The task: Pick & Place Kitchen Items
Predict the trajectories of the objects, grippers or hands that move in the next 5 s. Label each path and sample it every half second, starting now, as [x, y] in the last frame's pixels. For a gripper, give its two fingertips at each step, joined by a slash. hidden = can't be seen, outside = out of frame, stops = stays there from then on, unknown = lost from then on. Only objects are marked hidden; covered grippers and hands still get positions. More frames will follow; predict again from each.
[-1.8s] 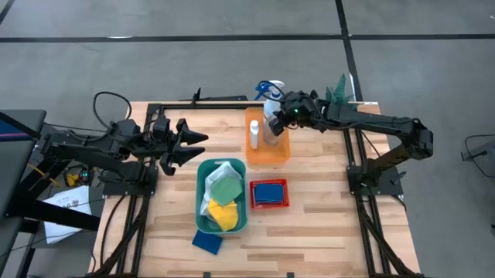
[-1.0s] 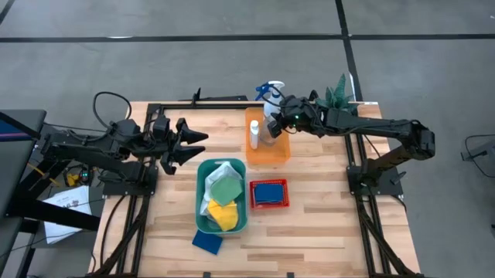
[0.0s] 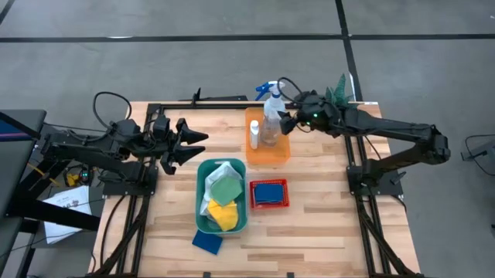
robot's left gripper: [208, 137]/[205, 148] [208, 137]/[205, 148] [209, 136]/[206, 146] [209, 165]/[205, 175] [171, 223]/[168, 229] [166, 226]/[168, 233] [175, 227]/[177, 231] [179, 231]/[182, 234] [188, 232]/[192, 234] [193, 237]/[197, 241] [193, 239]/[198, 242]
robot's right gripper: [277, 112]/[289, 105] [295, 130]/[306, 121] [312, 153]/[323, 146] [316, 158]/[327, 153] stops

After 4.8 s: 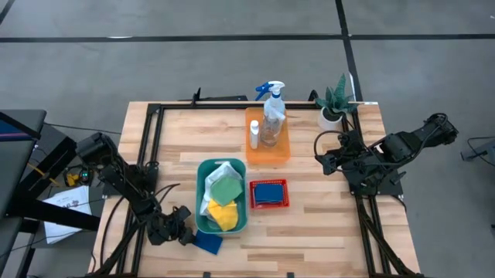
blue sponge: [207, 242] [208, 242] [209, 243] [206, 245] [200, 249] [193, 253] [202, 231] [213, 195] [219, 188] [219, 188] [220, 183]
robot's left gripper: [193, 239]/[198, 242] [193, 237]/[198, 240] [195, 238]/[196, 239] [194, 240]/[194, 240] [190, 239]/[190, 239] [181, 245]/[181, 245] [187, 228]/[187, 228] [199, 198]/[199, 198] [205, 191]/[205, 191] [204, 191]/[204, 191] [206, 187]/[206, 187]
robot's right gripper: [315, 157]/[326, 152] [315, 157]/[326, 152] [316, 156]/[327, 152] [316, 156]/[327, 152] [316, 156]/[327, 152] [315, 157]/[326, 152] [313, 156]/[324, 151] [295, 156]/[303, 150] [254, 171]/[259, 165] [235, 184]/[239, 179] [231, 185]/[235, 181]

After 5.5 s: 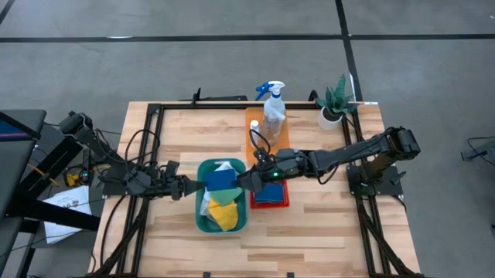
blue sponge: [220, 180] [221, 180] [220, 180] [221, 180] [221, 181] [223, 185] [225, 193] [227, 199] stops
robot's left gripper: [207, 185]/[207, 185] [207, 185]/[207, 185] [207, 185]/[207, 185] [207, 185]/[207, 185] [204, 196]/[202, 200] [197, 206]/[195, 210] [200, 195]/[200, 195] [188, 184]/[188, 184] [190, 180]/[190, 180] [196, 173]/[196, 173] [194, 172]/[194, 172]
robot's right gripper: [231, 183]/[235, 178] [232, 182]/[234, 179] [233, 182]/[234, 181] [233, 182]/[233, 182] [233, 181]/[233, 181] [235, 183]/[235, 183] [236, 190]/[236, 190] [240, 202]/[240, 202] stops

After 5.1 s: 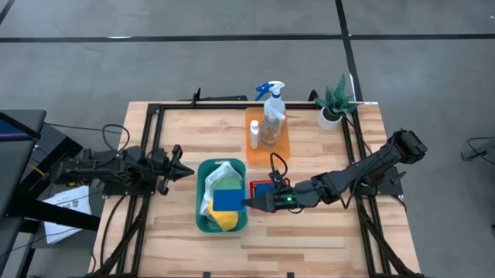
blue sponge: [229, 200] [239, 200] [253, 187] [261, 178] [260, 177] [266, 180] [274, 184] [272, 186] [270, 187] stops
robot's right gripper: [242, 202]/[242, 202] [250, 202]/[250, 202] [272, 193]/[272, 193] [272, 180]/[272, 180] [272, 178]/[272, 178] [280, 183]/[280, 183] [288, 186]/[288, 186] [283, 186]/[283, 186] [276, 188]/[276, 188] stops

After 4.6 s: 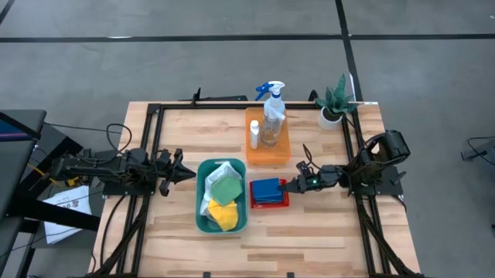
robot's right gripper: [277, 188]/[277, 188] [280, 191]/[280, 191] [280, 191]/[280, 191] [280, 191]/[280, 191] [279, 190]/[280, 190] [279, 190]/[280, 191] [280, 191]/[281, 193] [280, 191]/[281, 194] [280, 191]/[281, 193] [285, 188]/[286, 191] [286, 189]/[288, 191]

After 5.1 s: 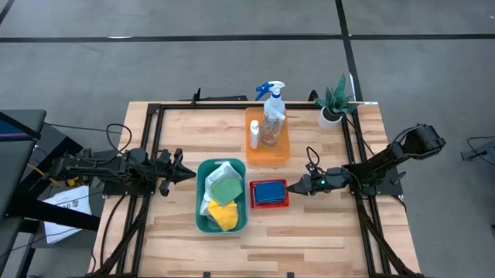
robot's right gripper: [286, 189]/[288, 191] [289, 186]/[287, 182] [295, 180]/[293, 171] [297, 175]/[295, 166] [302, 173]/[301, 164] [312, 175]/[310, 166] stops

